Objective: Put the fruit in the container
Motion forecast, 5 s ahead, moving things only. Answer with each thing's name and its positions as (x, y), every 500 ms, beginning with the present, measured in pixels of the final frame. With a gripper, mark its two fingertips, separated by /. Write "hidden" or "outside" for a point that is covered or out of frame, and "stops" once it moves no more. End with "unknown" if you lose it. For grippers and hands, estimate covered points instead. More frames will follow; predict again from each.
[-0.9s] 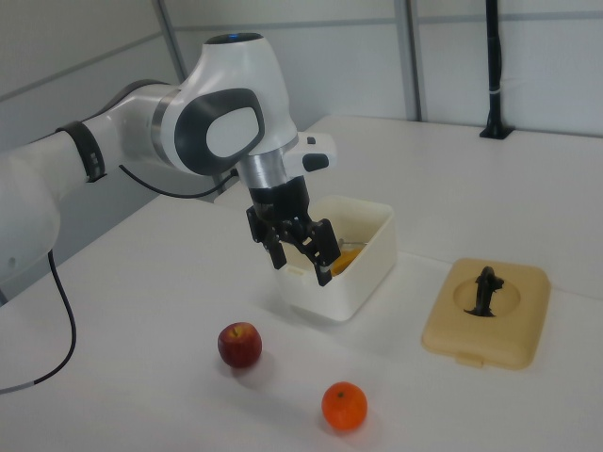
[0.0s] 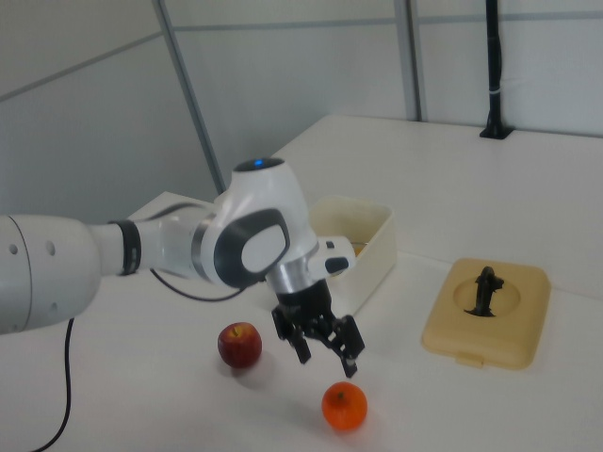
orange: (345, 407) (346, 407) (347, 408) (335, 341) (324, 275) (309, 252) (337, 264) (350, 269) stops
red apple: (240, 346) (240, 346) (240, 346) (240, 346) (240, 346) (240, 346) (240, 346) (240, 346) (240, 346) (241, 343) (244, 327)
gripper: (351, 371)/(308, 359) (357, 401)/(316, 391) (359, 414)/(325, 404) (358, 365)/(331, 351) (329, 291)/(307, 272) (311, 267)/(294, 247) (317, 268)/(296, 243) (280, 287)/(253, 270) (247, 322)/(219, 309) (253, 350)/(225, 339) (255, 341)/(228, 332)

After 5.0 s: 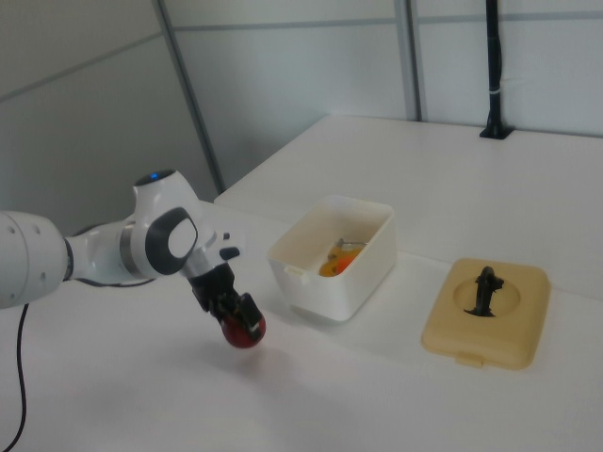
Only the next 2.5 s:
red apple: (244, 326) (263, 308) (282, 289) (301, 271) stops
gripper: (256, 336)/(229, 327) (275, 265)/(251, 247) (318, 261)/(302, 235) (322, 268)/(302, 244) (318, 290)/(285, 275) (323, 285)/(280, 270)

